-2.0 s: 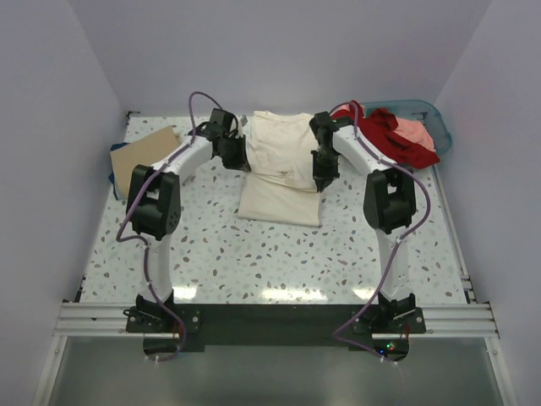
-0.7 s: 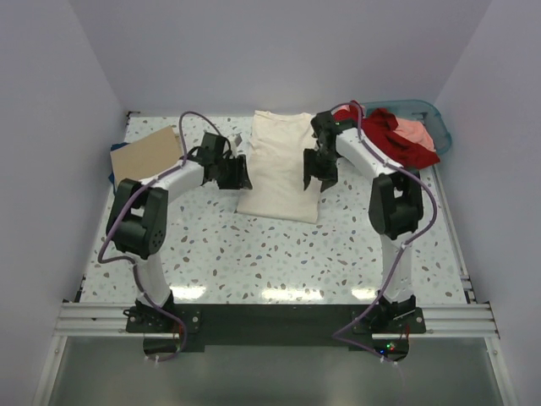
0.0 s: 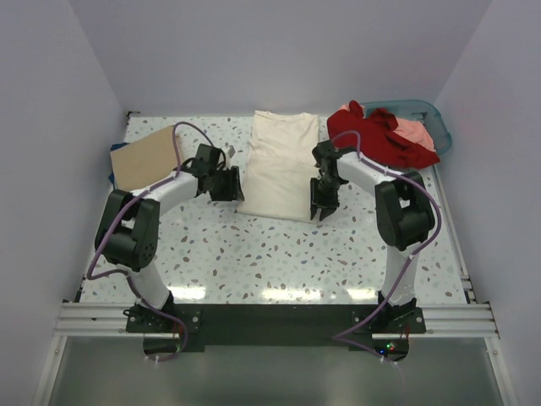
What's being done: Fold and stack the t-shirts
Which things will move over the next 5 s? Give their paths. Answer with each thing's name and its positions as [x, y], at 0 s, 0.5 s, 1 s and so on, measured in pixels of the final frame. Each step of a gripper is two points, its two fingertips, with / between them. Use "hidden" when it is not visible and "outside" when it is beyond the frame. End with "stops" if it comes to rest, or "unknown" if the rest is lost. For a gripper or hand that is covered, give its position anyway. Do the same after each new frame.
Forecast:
cream t-shirt: [281, 167] [281, 167] [281, 167] [281, 167] [281, 167] [281, 170] [282, 177] [280, 193] [277, 199] [277, 193] [277, 187]
robot's left gripper: [232, 199]/[244, 198] [232, 202]/[243, 201] [235, 207]/[242, 207] [238, 210]/[244, 209] [242, 211]/[243, 211] [242, 214]/[242, 214] [241, 220]/[242, 220] [231, 239]/[231, 239] [235, 218]/[235, 218] [236, 181]/[237, 181] [245, 156]/[245, 156]
robot's right gripper: [312, 218]/[319, 219] [313, 222]/[317, 222] [313, 222]/[314, 222] [313, 222]/[314, 222] [314, 222]/[314, 222] [317, 224]/[318, 224] [323, 229]/[323, 229] [323, 249]/[324, 249] [325, 228]/[325, 228] [318, 194]/[318, 194] [318, 170]/[318, 170]

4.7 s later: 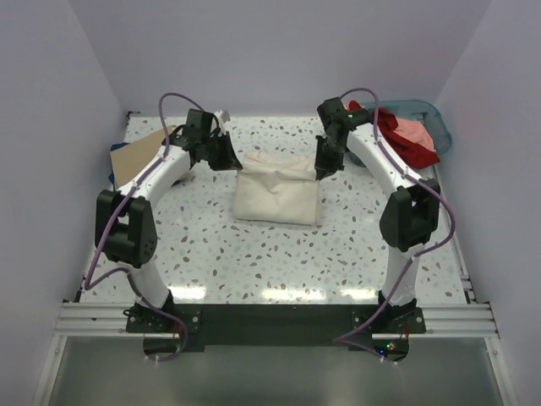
cream t-shirt: [277, 189] [276, 185] [276, 182] [276, 182] [276, 183] [276, 183] [276, 183] [276, 183] [276, 183] [275, 182] [255, 180]
robot's left gripper: [241, 167]/[241, 167] [245, 154]/[245, 154] [246, 148]/[246, 148] [239, 145]/[251, 143] [231, 153]/[248, 150] [237, 172]/[253, 169] [238, 179]/[254, 174] [241, 183]/[256, 178] [251, 182]/[265, 179] [260, 182]/[261, 182] [234, 178]/[235, 178]
robot's right gripper: [319, 178]/[319, 178] [318, 166]/[318, 166] [316, 162]/[317, 162] [307, 153]/[320, 156] [305, 157]/[324, 160] [283, 189]/[291, 189] [284, 200]/[291, 201] stops

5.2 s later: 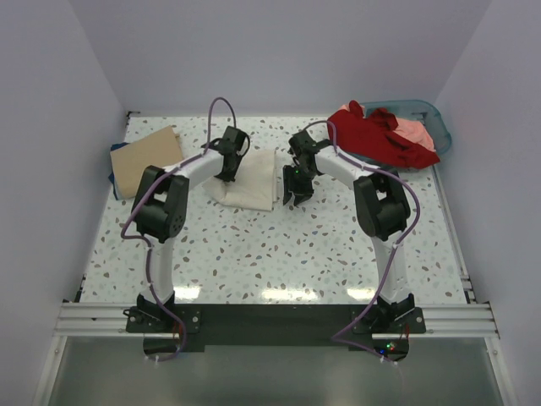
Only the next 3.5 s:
cream t-shirt: [244, 178] [222, 174] [203, 161] [184, 151] [171, 142] [157, 147] [145, 159] [145, 159]
robot's left gripper: [222, 177]/[223, 178] [200, 163]/[201, 163] [189, 140]/[190, 140] [171, 124]/[172, 124] [159, 115]/[160, 115] [137, 130]/[138, 131] [100, 140]/[132, 138] [192, 157]/[221, 159]
robot's right gripper: [285, 203]/[294, 204] [286, 205]/[295, 206] [286, 206]/[295, 207] [286, 206]/[295, 207] [285, 207]/[294, 208] [285, 207]/[294, 208] [285, 208]/[301, 210] [299, 192]/[317, 192]

